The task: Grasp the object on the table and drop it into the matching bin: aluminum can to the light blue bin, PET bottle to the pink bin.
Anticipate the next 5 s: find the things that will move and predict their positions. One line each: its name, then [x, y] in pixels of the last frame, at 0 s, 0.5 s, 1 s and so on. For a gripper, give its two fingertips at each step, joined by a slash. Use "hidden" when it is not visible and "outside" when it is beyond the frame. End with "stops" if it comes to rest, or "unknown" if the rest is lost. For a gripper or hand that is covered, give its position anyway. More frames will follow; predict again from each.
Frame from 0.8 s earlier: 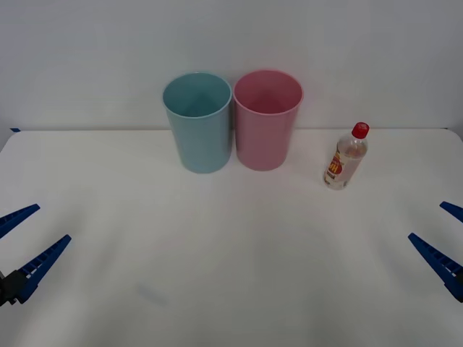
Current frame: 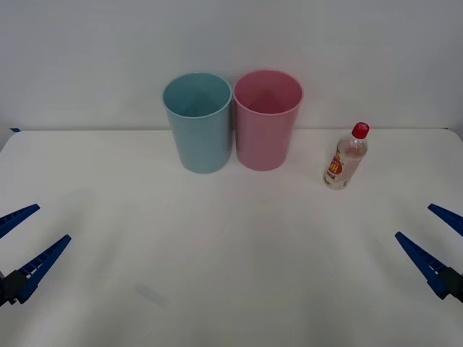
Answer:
PET bottle with red cap: [346, 158] [346, 158] [346, 158] [346, 158] [346, 158] [346, 158] [346, 158] [345, 158] [344, 155] [348, 152] [357, 142]
robot's right gripper: [403, 235]/[432, 210] [387, 225]/[424, 203] [372, 214]/[409, 196] [357, 202]/[392, 187] [343, 189]/[377, 176] [330, 174]/[363, 163] [323, 163]/[356, 153] [327, 161]/[351, 153] [331, 157]/[339, 155] [336, 151]/[344, 149] [340, 143]/[348, 140]

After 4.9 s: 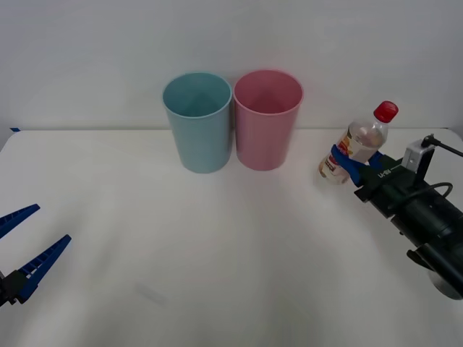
PET bottle with red cap: [356, 145] [361, 117] [343, 73] [310, 46] [283, 37] [272, 58] [264, 89] [259, 112] [258, 117] [257, 122] [257, 125]
robot's right gripper: [339, 145]/[347, 142] [340, 119]/[347, 116] [326, 76]/[333, 73] [292, 49]/[299, 47] [266, 42]/[273, 39] [256, 43]/[273, 38] [254, 51]/[286, 41] [276, 79]/[308, 63] [316, 114]/[348, 93] [350, 158]/[385, 131] [384, 208]/[415, 178]

